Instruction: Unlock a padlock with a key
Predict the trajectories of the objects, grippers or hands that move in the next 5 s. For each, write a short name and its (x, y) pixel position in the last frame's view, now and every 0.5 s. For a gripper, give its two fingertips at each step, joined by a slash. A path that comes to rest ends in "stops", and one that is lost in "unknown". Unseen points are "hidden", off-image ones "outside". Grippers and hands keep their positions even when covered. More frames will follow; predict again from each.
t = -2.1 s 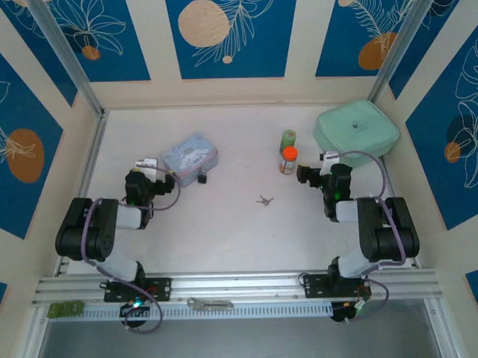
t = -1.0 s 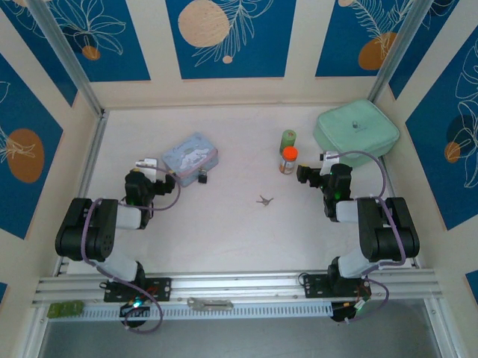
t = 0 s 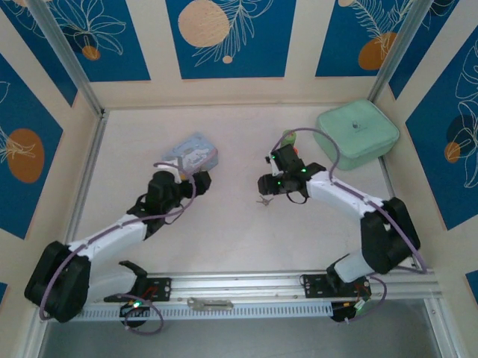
bunch of small keys: (264, 201) (264, 201) (264, 201) (261, 198) (253, 187) (249, 176) (251, 175) (251, 174) (252, 172) (251, 171) (246, 170)
left gripper: (207, 176)/(207, 176) (215, 174)/(215, 174) (221, 172)/(221, 172) (224, 169)/(224, 169) (233, 163)/(233, 165) (245, 160)/(245, 166) (250, 161)/(250, 167) (250, 162)/(250, 166) (251, 162)/(251, 165) (250, 162)/(250, 164) (246, 160)/(246, 162)
right gripper: (261, 185)/(262, 192) (261, 192)/(262, 200) (261, 198)/(262, 203) (259, 196)/(259, 198) (252, 184)/(252, 186) (248, 175)/(248, 176) (249, 172)/(249, 174) (250, 170)/(250, 172) (250, 169)/(250, 172) (252, 165)/(252, 169) (258, 157)/(258, 163)

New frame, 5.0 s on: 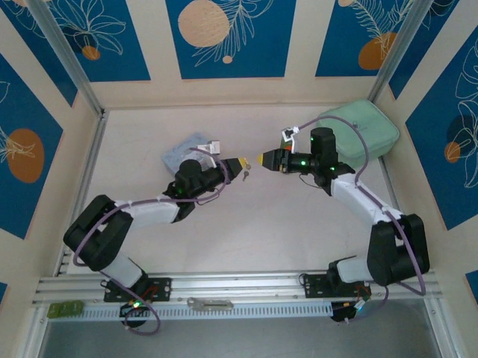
light blue tin box: (190, 160) (190, 160) (190, 160) (190, 160) (190, 160) (190, 160) (190, 157) (191, 154) (191, 152) (191, 150) (196, 147)
left gripper: (246, 160)/(246, 162) (248, 158)/(248, 159) (247, 156)/(247, 157) (246, 155)/(246, 157) (237, 153)/(237, 158) (216, 165)/(219, 171) (201, 171)/(207, 177) (199, 167)/(205, 172) (199, 164)/(204, 169) (199, 161)/(203, 165) (207, 160)/(211, 164)
right gripper: (258, 157)/(258, 163) (253, 159)/(253, 164) (251, 159)/(251, 163) (247, 162)/(247, 164) (248, 163)/(248, 165) (250, 166)/(250, 168) (250, 170)/(250, 171) (249, 171)/(249, 172) (249, 171)/(249, 172) (248, 171)/(248, 172) (244, 173)/(244, 175)

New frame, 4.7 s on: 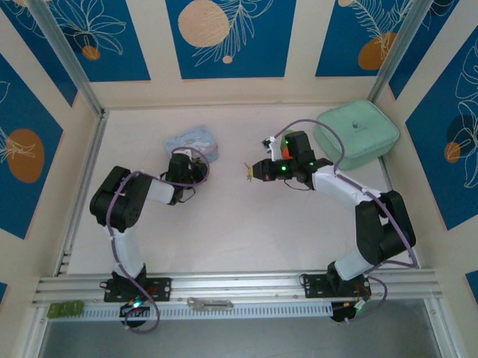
bunch of small keys: (248, 172) (241, 176) (236, 178) (232, 179) (232, 179) (232, 179) (231, 178) stops
light blue tin box: (191, 149) (199, 146) (205, 146) (211, 146) (214, 146) (214, 146) (215, 146) stops
small black padlock: (199, 163) (211, 162) (217, 163) (222, 165) stops
left gripper: (199, 160)/(202, 164) (212, 159)/(216, 163) (219, 160)/(222, 164) (223, 161)/(226, 166) stops
right gripper: (248, 171)/(248, 172) (241, 175)/(241, 176) (237, 176)/(237, 178) (233, 177)/(233, 179) (232, 177)/(232, 179) (233, 177)/(233, 178) (232, 176)/(232, 178) (232, 175)/(232, 176) stops

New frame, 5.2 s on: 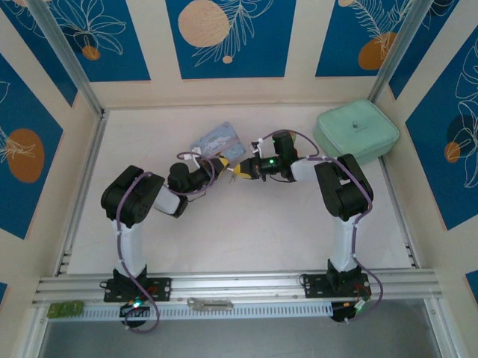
light blue tin box: (218, 148) (216, 148) (215, 150) (217, 151) (217, 152) (217, 152) (218, 153) (220, 154) (222, 155) (223, 157) (225, 158)
small black padlock: (225, 163) (225, 166) (222, 166) (221, 166) (220, 166) (220, 167) (221, 168) (223, 169) (225, 170) (226, 172) (226, 175)
left gripper: (226, 160)/(228, 164) (226, 162)/(228, 166) (222, 163)/(225, 167) (222, 162)/(225, 167) (221, 162)/(225, 167) (220, 163)/(224, 168) (222, 165)/(225, 168) (224, 166)/(227, 170) (226, 167)/(228, 171) (227, 168)/(229, 172) (227, 171)/(229, 175)

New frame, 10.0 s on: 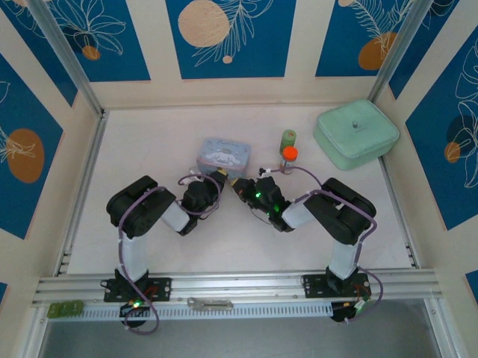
bunch of small keys: (231, 184) (230, 185) (231, 185) (229, 183) (230, 180) (232, 175) (235, 177) (236, 184) (243, 182) (247, 179) (248, 175)
small black padlock: (223, 174) (222, 174) (222, 174) (220, 173) (221, 172) (226, 173) (230, 174) (232, 167) (231, 170) hidden hidden
left gripper: (224, 170)/(227, 175) (223, 170)/(226, 175) (223, 171)/(226, 176) (220, 169)/(223, 173) (222, 168)/(225, 173) (226, 170)/(229, 174) (231, 171)/(234, 175) (233, 164)/(237, 168) (231, 167)/(236, 172) (237, 167)/(240, 172) (249, 165)/(249, 169)
right gripper: (231, 182)/(231, 183) (229, 183)/(229, 184) (231, 182)/(231, 184) (229, 181)/(229, 182) (229, 177)/(229, 179) (230, 171)/(230, 173) (235, 174)/(235, 175) (235, 180)/(235, 181) (243, 178)/(243, 179) (247, 175)/(247, 176) (249, 171)/(249, 173)

